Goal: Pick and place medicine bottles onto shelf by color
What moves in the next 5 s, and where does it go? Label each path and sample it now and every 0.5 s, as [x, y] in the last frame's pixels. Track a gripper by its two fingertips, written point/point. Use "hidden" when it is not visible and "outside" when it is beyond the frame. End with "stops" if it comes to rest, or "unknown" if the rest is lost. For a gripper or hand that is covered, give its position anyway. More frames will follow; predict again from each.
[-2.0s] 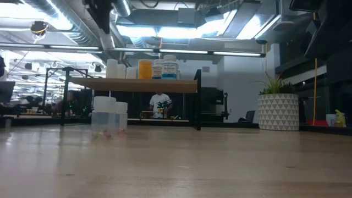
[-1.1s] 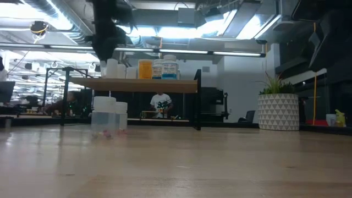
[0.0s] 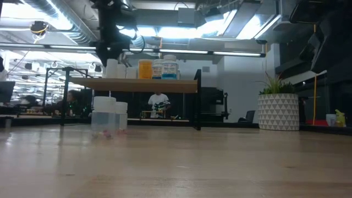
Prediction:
small translucent pill bottle: [119, 117] [119, 117] [119, 117] [119, 117] [119, 117] [119, 117] [119, 117] [115, 90] [106, 36] [101, 37] [99, 58]
robot's left gripper: [107, 69]/[113, 70] [116, 36]/[122, 28] [91, 40]/[89, 33] [117, 78]/[112, 77] [124, 99]/[117, 100] [125, 109]/[118, 112] [124, 111]/[117, 114] [117, 85]/[114, 85] [109, 30]/[109, 28] [98, 32]/[101, 32] [98, 55]/[102, 55]
robot's right gripper: [320, 69]/[319, 70] [320, 69]/[319, 70] [320, 68]/[319, 69] [313, 56]/[312, 57] stops

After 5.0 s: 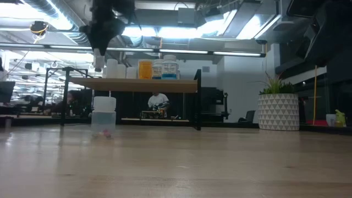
small translucent pill bottle: [99, 58] [100, 63] [101, 67] [102, 71] [101, 71] [101, 71] [101, 71] hidden hidden [101, 71] [101, 71]
robot's left gripper: [98, 55]/[102, 55] [100, 67]/[104, 67] [102, 68]/[107, 67] [100, 67]/[107, 68] [112, 50]/[120, 48] outside [120, 42]/[119, 30] [107, 97]/[103, 95] [111, 98]/[103, 96] [125, 81]/[116, 75] [119, 99]/[109, 96]

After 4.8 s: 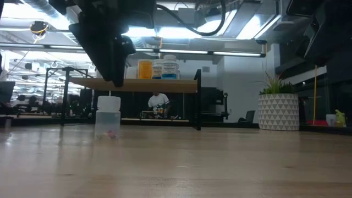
wide translucent pill bottle: [108, 117] [101, 117] [100, 117] [104, 97] [109, 59] [97, 46] [91, 54] [94, 61] [98, 68] stops
robot's left gripper: [120, 87]/[110, 82] [117, 110]/[106, 111] [110, 111]/[98, 112] [108, 99]/[102, 98] [112, 56]/[110, 54] [95, 40]/[95, 39] [89, 51]/[91, 50] [94, 65]/[97, 65] [97, 66]/[101, 66] [98, 64]/[102, 64] [107, 34]/[113, 30]

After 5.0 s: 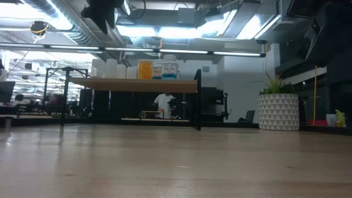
robot's left gripper: [107, 34]/[113, 30] [95, 16]/[94, 4] [79, 44]/[75, 29] [103, 47]/[92, 35] [91, 46]/[76, 36] [91, 56]/[76, 48] stops
robot's right gripper: [314, 59]/[313, 60] [308, 59]/[307, 60] [297, 54]/[297, 55] [289, 49]/[289, 50] outside [174, 10]/[174, 10] [143, 19]/[143, 19] [146, 44]/[146, 44] [149, 53]/[149, 54] [153, 59]/[153, 59] [157, 59]/[158, 59]

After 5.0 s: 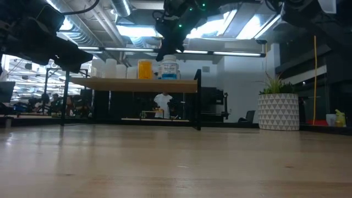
white labeled medicine bottle: [164, 69] [168, 69] [175, 69] stops
robot's right gripper: [157, 59]/[158, 59] [163, 60]/[163, 60] [167, 61]/[167, 61] [153, 49]/[154, 49] [161, 19]/[161, 19] [216, 18]/[216, 18] [248, 39]/[248, 40] [276, 50]/[276, 50] [285, 60]/[285, 60] [285, 58]/[284, 58] [285, 57]/[284, 58]

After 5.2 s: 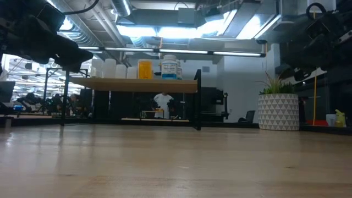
robot's left gripper: [92, 55]/[77, 46] [101, 10]/outside outside [131, 25]/[132, 24] [125, 45]/[125, 45] [116, 58]/[116, 58] [107, 54]/[107, 54] stops

